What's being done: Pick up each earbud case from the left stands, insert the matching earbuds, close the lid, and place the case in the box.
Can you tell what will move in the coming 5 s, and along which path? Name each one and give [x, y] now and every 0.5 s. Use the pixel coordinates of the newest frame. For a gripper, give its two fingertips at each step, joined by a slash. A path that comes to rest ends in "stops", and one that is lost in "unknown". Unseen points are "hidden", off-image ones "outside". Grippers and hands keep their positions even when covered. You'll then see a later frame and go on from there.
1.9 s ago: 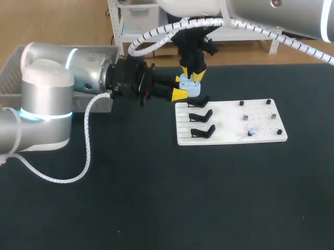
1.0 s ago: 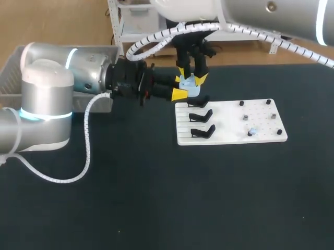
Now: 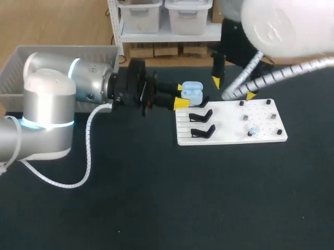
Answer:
light blue earbud: [253, 131] [253, 131] [253, 131] [253, 131] [253, 131] [253, 131] [253, 131] [253, 131] [251, 127] [250, 102] [248, 71]
robot's right gripper: [223, 88]/[249, 100] [229, 105]/[256, 118] [243, 111]/[270, 120] [248, 123]/[269, 128] [249, 131]/[264, 135] [249, 132]/[260, 134] [249, 131]/[259, 133] [249, 132]/[257, 134] [249, 131]/[255, 133] [249, 105]/[256, 106] [244, 73]/[251, 74]

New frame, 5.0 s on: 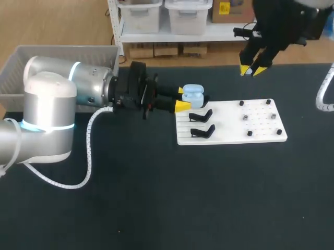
light blue earbud: [248, 71] [245, 73] [214, 80] [194, 92] [192, 93] [190, 93] [190, 92] [191, 92] [191, 92] [191, 94] [189, 95]
robot's right gripper: [244, 73]/[251, 74] [241, 75]/[248, 75] [211, 83]/[216, 80] [191, 95]/[196, 92] [187, 96]/[193, 92] [186, 95]/[191, 92] [187, 94]/[192, 90] [187, 95]/[193, 91] [188, 94]/[193, 91] [187, 96]/[193, 93] [181, 93]/[200, 85]

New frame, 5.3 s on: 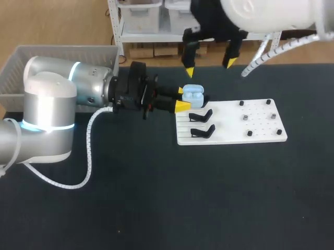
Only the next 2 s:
light blue earbud case: [193, 96] [193, 96] [193, 96] [185, 91] [179, 86]
robot's left gripper: [192, 98]/[190, 104] [192, 98]/[190, 104] [192, 98]/[190, 104] [192, 98]/[190, 104] [168, 80]/[168, 86]
robot's right gripper: [192, 75]/[225, 67] [199, 72]/[233, 71] [197, 87]/[230, 84] [199, 76]/[234, 73] [208, 66]/[246, 58]

